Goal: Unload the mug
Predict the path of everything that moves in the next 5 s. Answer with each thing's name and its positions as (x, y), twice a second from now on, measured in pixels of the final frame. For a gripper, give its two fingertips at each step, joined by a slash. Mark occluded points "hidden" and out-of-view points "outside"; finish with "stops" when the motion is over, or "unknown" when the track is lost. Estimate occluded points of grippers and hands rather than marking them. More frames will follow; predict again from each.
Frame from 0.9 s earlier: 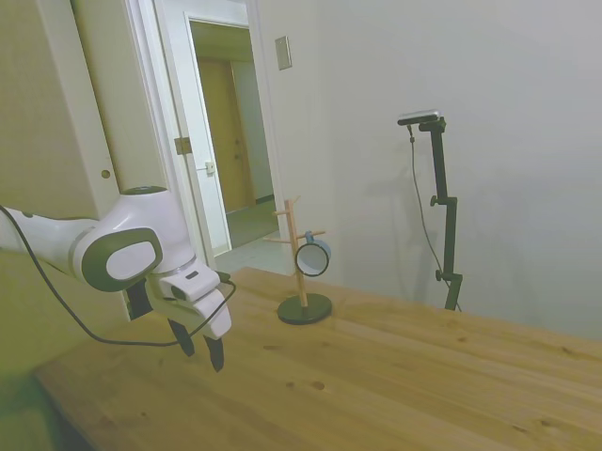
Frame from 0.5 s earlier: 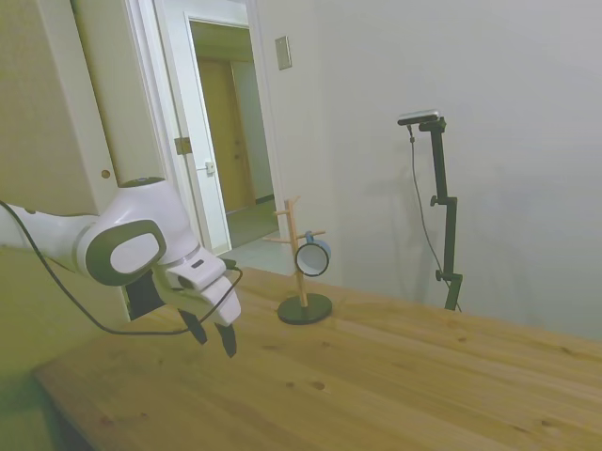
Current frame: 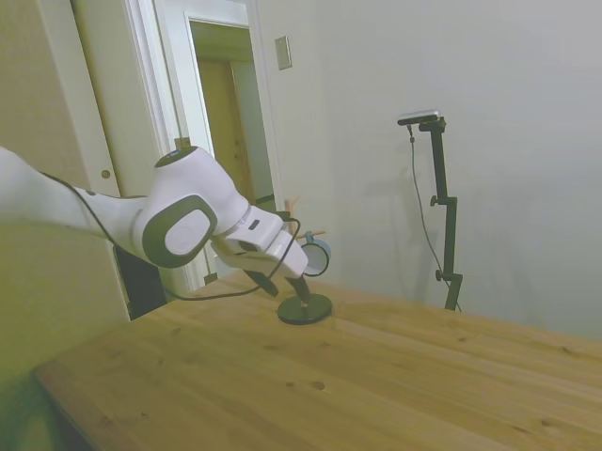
gripper: (307, 299)/(278, 293) (334, 276)/(305, 271) (347, 266)/(318, 262) (345, 260)/(317, 259) (350, 262)/(321, 261) (346, 258)/(317, 258) (340, 258)/(321, 258) (333, 258)/(325, 258) (329, 259)/(329, 259) (328, 252)/(328, 252) (329, 247)/(329, 247)

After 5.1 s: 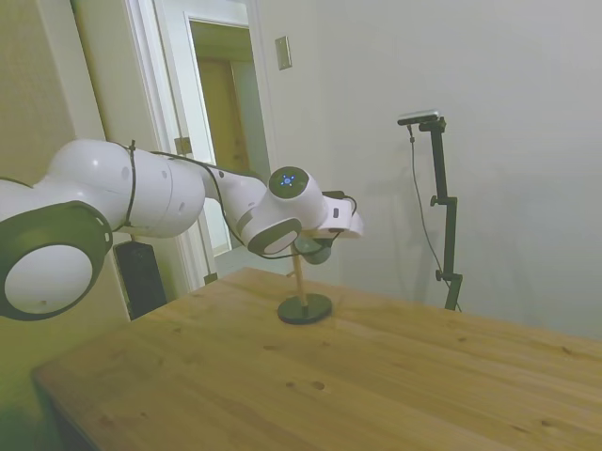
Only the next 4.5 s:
blue enamel mug: (313, 245) (327, 241) (338, 266) (344, 292) (329, 318) (314, 344) (322, 364) stops
gripper: (329, 246)/(329, 246) (344, 242)/(344, 242) (381, 249)/(381, 249) (356, 304)/(356, 304) (324, 346)/(324, 346) (335, 349)/(335, 349) (341, 369)/(341, 369) (339, 373)/(339, 373) (344, 372)/(338, 369) (353, 352)/(334, 345)

